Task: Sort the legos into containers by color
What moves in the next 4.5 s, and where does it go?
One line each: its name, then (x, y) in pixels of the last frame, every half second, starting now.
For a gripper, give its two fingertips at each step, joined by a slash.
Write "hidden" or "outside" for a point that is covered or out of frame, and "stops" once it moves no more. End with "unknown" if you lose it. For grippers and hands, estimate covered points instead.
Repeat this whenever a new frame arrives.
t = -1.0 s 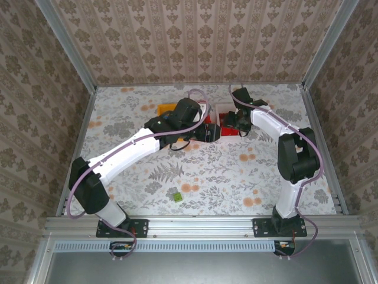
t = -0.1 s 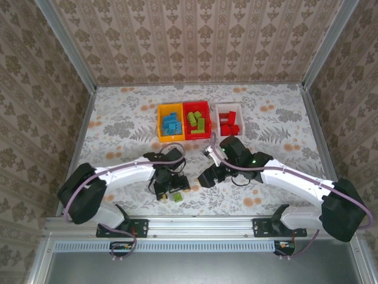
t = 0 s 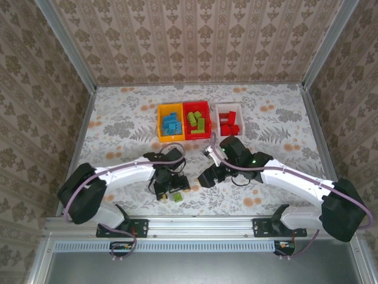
small green lego brick: (177, 197) (180, 194) (191, 153) (199, 116) (201, 113) stops
robot's left gripper: (167, 197)/(185, 191) (176, 194)/(182, 192) (189, 149)/(195, 147) (195, 113)/(201, 111) (192, 112)/(202, 109) (149, 121)/(169, 113) (107, 157)/(129, 153) (109, 140)/(129, 138) stops
robot's right gripper: (198, 180)/(208, 171) (198, 180)/(208, 171) (212, 148)/(226, 144) (211, 117)/(226, 118) (209, 115)/(224, 116) (226, 126)/(247, 126) (256, 139)/(278, 141) (255, 130)/(276, 132) stops

